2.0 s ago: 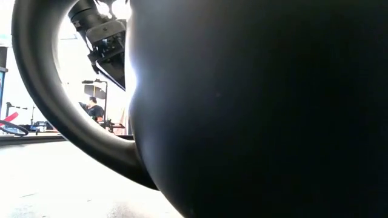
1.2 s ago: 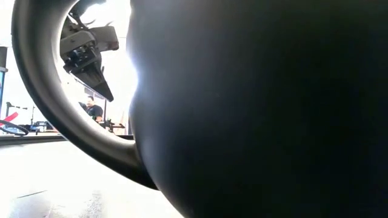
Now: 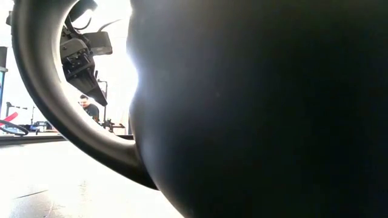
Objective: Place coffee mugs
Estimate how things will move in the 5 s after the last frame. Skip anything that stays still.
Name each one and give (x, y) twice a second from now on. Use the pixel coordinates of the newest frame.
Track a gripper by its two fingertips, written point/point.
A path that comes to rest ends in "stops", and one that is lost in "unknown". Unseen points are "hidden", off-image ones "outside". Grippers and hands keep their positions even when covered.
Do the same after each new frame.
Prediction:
left gripper: (107, 105)/(104, 105) (107, 105)/(104, 105) (107, 105)/(104, 105) (109, 103)/(106, 104) (113, 99)/(111, 101) (113, 99)/(111, 101) (113, 100)/(110, 101) (112, 101)/(110, 102) stops

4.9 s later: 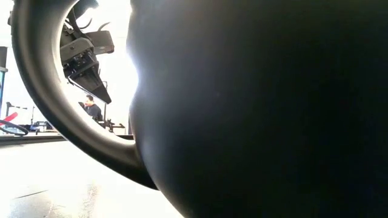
left gripper: (110, 102)/(108, 104) (110, 102)/(108, 104) (110, 102)/(108, 104) (110, 102)/(108, 104) (110, 102)/(108, 104) (110, 102)/(108, 104) (111, 101)/(109, 103) (117, 96)/(114, 97) (117, 86)/(108, 86) (74, 81)/(64, 83) outside

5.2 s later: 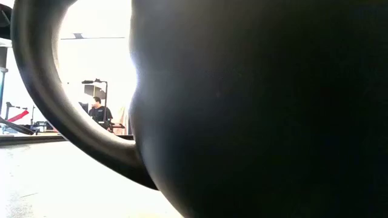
white mug with black lettering: hidden hidden hidden hidden (8, 117) (89, 119) hidden hidden hidden hidden hidden
left gripper: outside outside outside outside (29, 94)/(24, 94) (115, 99)/(111, 99) (189, 103)/(186, 103) (217, 106)/(214, 106) (223, 104)/(215, 104) (210, 94)/(198, 95) (178, 82)/(166, 84)

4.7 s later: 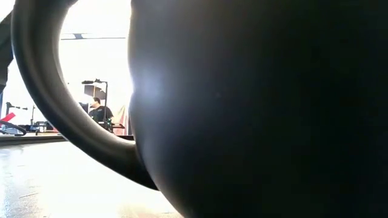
left gripper: (200, 88)/(188, 89) (162, 78)/(152, 81) (154, 80)/(144, 83) (145, 83)/(136, 85) (138, 85)/(129, 87) (137, 85)/(129, 87) (136, 85)/(129, 87) (136, 85)/(129, 87) (134, 87)/(128, 88) stops

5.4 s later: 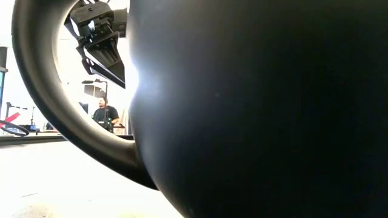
black round mug: (242, 100) (242, 100) (242, 100) (242, 100) (242, 100) (247, 99) (252, 97) (252, 84) (250, 63) (236, 68) (226, 88)
left gripper: (133, 88)/(127, 89) (138, 80)/(130, 84) (141, 74)/(130, 79) (116, 83)/(111, 82) (108, 78)/(95, 80) (108, 77)/(95, 79) (109, 75)/(96, 78) (109, 75)/(96, 78) (109, 76)/(96, 79) (107, 77)/(97, 78) (104, 77)/(97, 78)

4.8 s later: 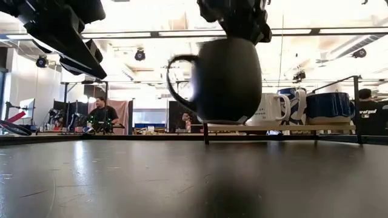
black round mug: (222, 81) (232, 99) (239, 116) (239, 114) (239, 102) (235, 101) (230, 102) (226, 103) (224, 103) stops
left gripper: (105, 78)/(98, 78) (102, 76)/(96, 77) (89, 76)/(86, 77) (78, 84)/(72, 84) (59, 89)/(53, 88) (40, 93)/(35, 91) (42, 93)/(37, 91) (48, 93)/(43, 91) (52, 93)/(47, 91) stops
right gripper: (240, 59)/(246, 60) (242, 82)/(246, 82) (250, 102)/(254, 102) (251, 99)/(255, 99) (253, 91)/(257, 91) (251, 91)/(255, 91) (246, 92)/(249, 92) (241, 94)/(244, 94) (238, 95)/(242, 95) stops

